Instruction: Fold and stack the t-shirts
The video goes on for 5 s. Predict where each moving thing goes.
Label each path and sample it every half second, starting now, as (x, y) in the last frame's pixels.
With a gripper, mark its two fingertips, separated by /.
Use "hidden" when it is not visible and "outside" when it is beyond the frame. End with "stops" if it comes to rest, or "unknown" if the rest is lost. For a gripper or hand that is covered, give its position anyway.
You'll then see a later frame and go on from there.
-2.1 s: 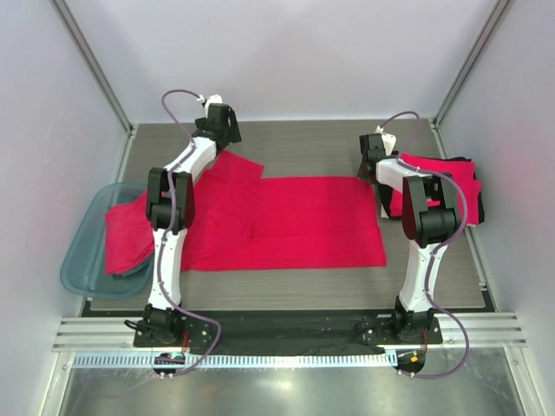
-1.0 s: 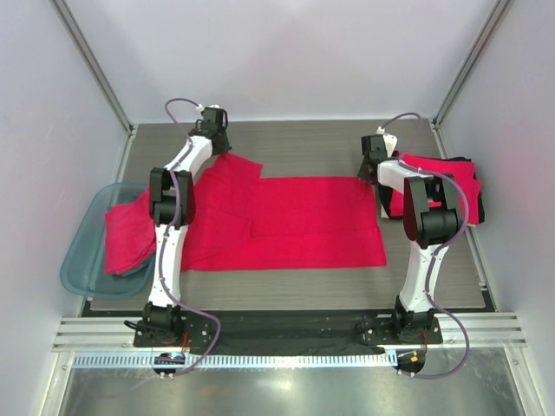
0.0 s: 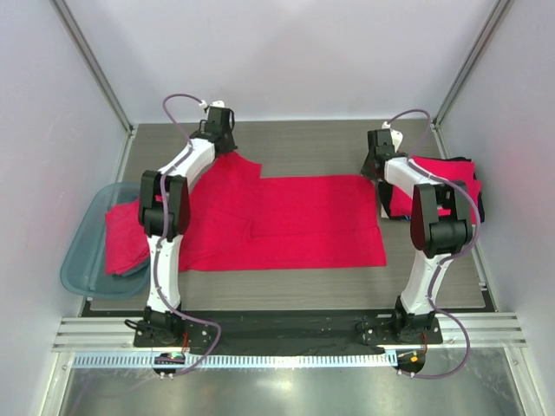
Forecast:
red t-shirt: (274, 221) (273, 220) (274, 226) (274, 232) (276, 237) stops
robot's left gripper: (229, 147)/(229, 147) (225, 155)/(225, 155) (225, 167)/(225, 167) (209, 187)/(209, 187) (205, 203)/(205, 203) (203, 230)/(203, 230) (193, 240)/(207, 235) (193, 237)/(216, 227) (196, 232)/(215, 220) (202, 231)/(217, 219) (212, 207)/(225, 197)
robot's right gripper: (369, 175)/(369, 175) (372, 176)/(372, 176) (374, 189)/(374, 189) (377, 200)/(377, 200) (380, 208)/(380, 208) (381, 227)/(381, 228) (377, 221)/(391, 229) (364, 226)/(377, 232) (355, 225)/(367, 228) (359, 229)/(369, 233) (354, 251)/(365, 255)

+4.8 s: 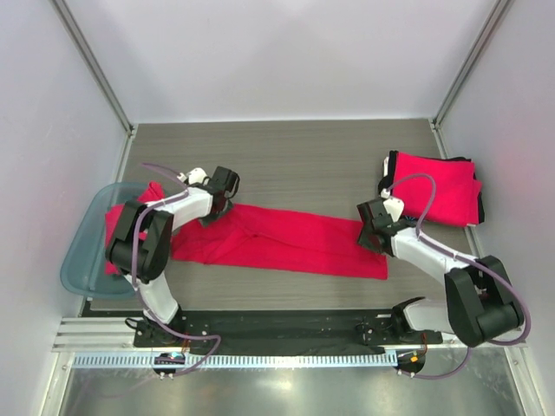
robot's left gripper: (208, 220)/(222, 209) (207, 201)/(222, 191) (207, 201)/(223, 189) (208, 213)/(224, 201) (208, 215)/(224, 203) (208, 215)/(223, 203) (207, 214)/(223, 203) (206, 210)/(223, 200) (210, 225)/(230, 213) (207, 243)/(225, 228) (208, 236)/(223, 221)
robot's right gripper: (363, 242)/(373, 246) (349, 247)/(362, 250) (283, 203)/(292, 203) (243, 206)/(250, 204) (231, 218)/(237, 216) (238, 227)/(240, 227) (247, 238)/(253, 234) (257, 239)/(262, 236) (330, 246)/(330, 246) (342, 265)/(342, 265) (338, 267)/(338, 267)

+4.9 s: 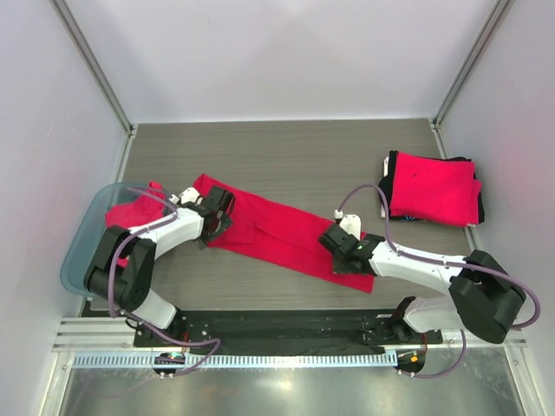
red t-shirt: (274, 236) (271, 232) (279, 225) (279, 225) (279, 225) (280, 223) (285, 208) (287, 203) stops
robot's left gripper: (207, 241)/(223, 226) (218, 213)/(231, 200) (267, 161)/(283, 150) (247, 159)/(269, 147) (240, 217)/(263, 207) (230, 241)/(253, 232) (228, 255)/(250, 245) (227, 255)/(249, 244) (231, 248)/(252, 240) (242, 255)/(258, 250) (251, 272)/(264, 267)
robot's right gripper: (340, 267)/(340, 267) (313, 273)/(313, 273) (253, 282)/(256, 281) (307, 229)/(317, 230) (321, 181)/(332, 188) (316, 166)/(324, 171) (313, 144)/(317, 146) (316, 160)/(329, 166) (312, 215)/(334, 217) (315, 255)/(327, 256) (308, 277)/(318, 278)

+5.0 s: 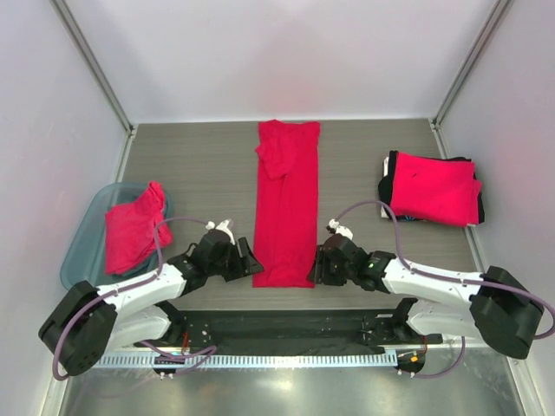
red t-shirt: (287, 203) (287, 203) (287, 204) (289, 206) (289, 206) (289, 206) (289, 206) (288, 203) (288, 186) (289, 177) (289, 173)
robot's left gripper: (251, 272)/(264, 268) (257, 274)/(263, 272) (261, 274)/(261, 274) (259, 275)/(262, 274) (260, 280)/(265, 278) (255, 284)/(262, 281) (260, 284)/(260, 284) (257, 281)/(257, 281) (255, 230)/(255, 230) (264, 183)/(264, 183) (255, 178)/(269, 165)
robot's right gripper: (308, 278)/(318, 279) (311, 282)/(312, 282) (313, 284)/(314, 284) (316, 287)/(318, 287) (316, 287)/(318, 287) (316, 287)/(318, 288) (317, 288)/(318, 288) (315, 278)/(316, 278) (317, 220)/(317, 220) (317, 185)/(317, 185) (311, 166)/(323, 171)

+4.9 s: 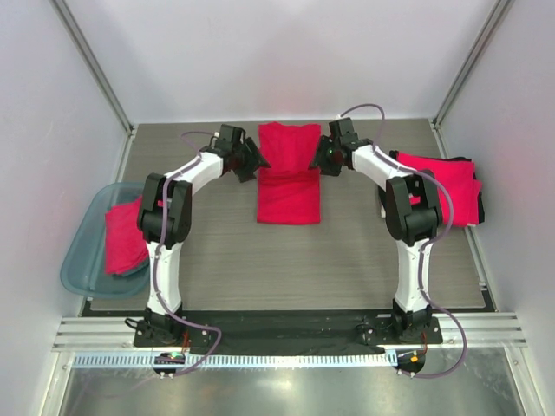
red t-shirt: (289, 173) (289, 173) (289, 173) (289, 173) (289, 173) (289, 173) (282, 187) (282, 203) stops
robot's left gripper: (258, 175)/(270, 165) (251, 198)/(268, 186) (253, 228)/(269, 219) (253, 224)/(264, 218) (257, 224)/(265, 217) (264, 217)/(266, 214) (259, 229)/(259, 229) (252, 239)/(252, 239) (252, 228)/(252, 228) (252, 204)/(252, 204) (258, 184)/(258, 184)
robot's right gripper: (310, 168)/(321, 172) (319, 193)/(330, 197) (315, 223)/(325, 227) (316, 223)/(316, 223) (316, 223)/(316, 223) (316, 223)/(316, 223) (317, 226)/(317, 226) (321, 239)/(321, 239) (324, 220)/(324, 220) (321, 193)/(321, 193) (323, 177)/(323, 177)

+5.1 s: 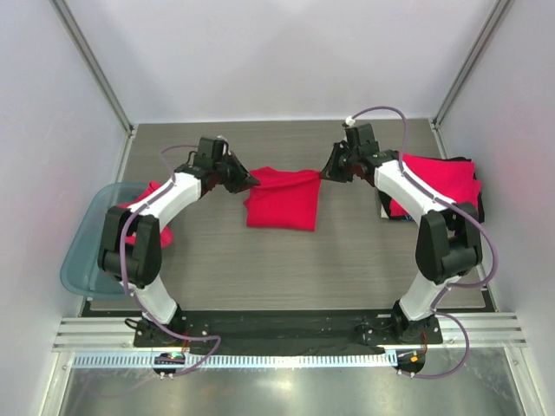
red t-shirt: (283, 199) (283, 189) (284, 187) (284, 187) (284, 187) (283, 187) (291, 186) (312, 187) (393, 203) (426, 198) (431, 192)
robot's left gripper: (258, 182)/(258, 182) (257, 169)/(261, 164) (247, 165)/(264, 150) (248, 171)/(267, 160) (253, 172)/(267, 163) (260, 169)/(266, 165) (263, 175)/(263, 175) (290, 180)/(290, 180) (366, 193)/(366, 193) (408, 186)/(408, 186) (426, 168)/(426, 168)
robot's right gripper: (323, 176)/(323, 176) (318, 164)/(319, 164) (321, 172)/(336, 176) (313, 174)/(326, 179) (312, 167)/(321, 172) (311, 167)/(314, 169) (309, 166)/(309, 166) (340, 162)/(340, 162) (425, 166)/(425, 166) (459, 163)/(459, 163) (483, 168)/(484, 168)

